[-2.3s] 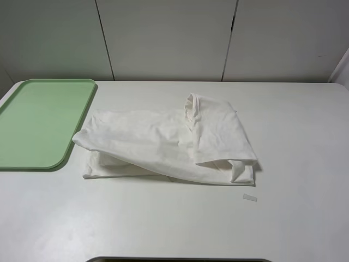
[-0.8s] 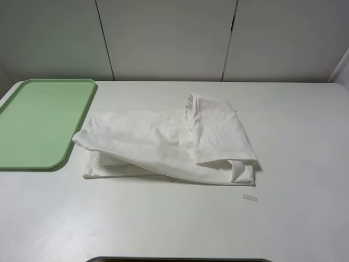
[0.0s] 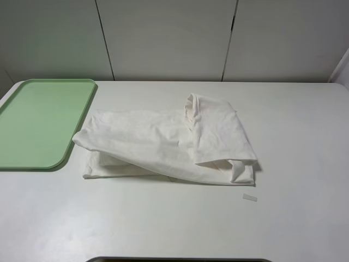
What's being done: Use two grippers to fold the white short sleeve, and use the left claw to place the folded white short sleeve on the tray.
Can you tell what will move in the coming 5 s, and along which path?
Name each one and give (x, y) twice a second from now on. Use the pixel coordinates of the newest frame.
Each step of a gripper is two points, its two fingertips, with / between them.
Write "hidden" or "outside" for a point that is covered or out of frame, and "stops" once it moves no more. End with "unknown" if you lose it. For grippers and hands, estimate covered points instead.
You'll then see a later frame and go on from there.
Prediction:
left gripper: outside outside outside outside outside outside (59, 132)/(17, 147) (85, 140)/(48, 155) (94, 148)/(59, 164) (104, 151)/(72, 167) (111, 157)/(103, 163)

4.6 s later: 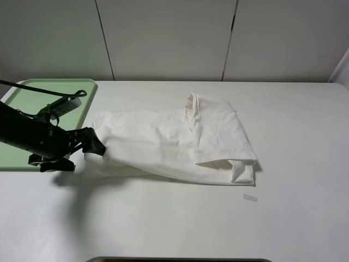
white short-sleeve shirt: (171, 143) (172, 144) (156, 146) (139, 148) (122, 151) (132, 151) (142, 152) (155, 153) (168, 152) (176, 154) (176, 154)
left gripper: (105, 151)/(74, 168) (111, 157)/(105, 162) (93, 151)/(88, 156) (74, 145)/(70, 149) (56, 140)/(53, 142) (93, 132)/(91, 134) (130, 124)/(128, 127) (168, 138)/(166, 140) (185, 127)/(182, 129) (198, 126)/(195, 129) (220, 126)/(204, 130)

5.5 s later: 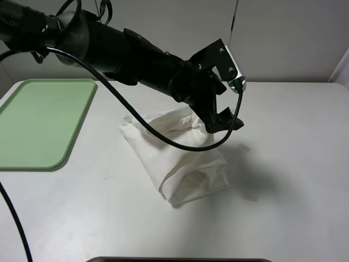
left gripper: (243, 124)/(212, 131) (212, 114)/(177, 123) (180, 113)/(144, 127) (163, 116)/(130, 134) (172, 113)/(140, 131) (180, 98)/(149, 116) (190, 80)/(159, 93) (194, 80)/(163, 91) (178, 112)/(147, 124) (157, 139)/(125, 152) (148, 142)/(115, 159)

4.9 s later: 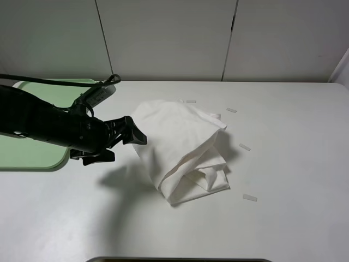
white short-sleeve shirt: (177, 148) (177, 148) (177, 149) (155, 145) (111, 134) (71, 121) (38, 113) (29, 117) stops
left gripper: (147, 141)/(115, 157) (154, 145)/(125, 161) (155, 146)/(140, 155) (128, 139)/(126, 141) (88, 122)/(86, 124) (55, 111)/(53, 114) (25, 104)/(23, 107) (20, 102)/(10, 105) (20, 88)/(4, 91) outside outside

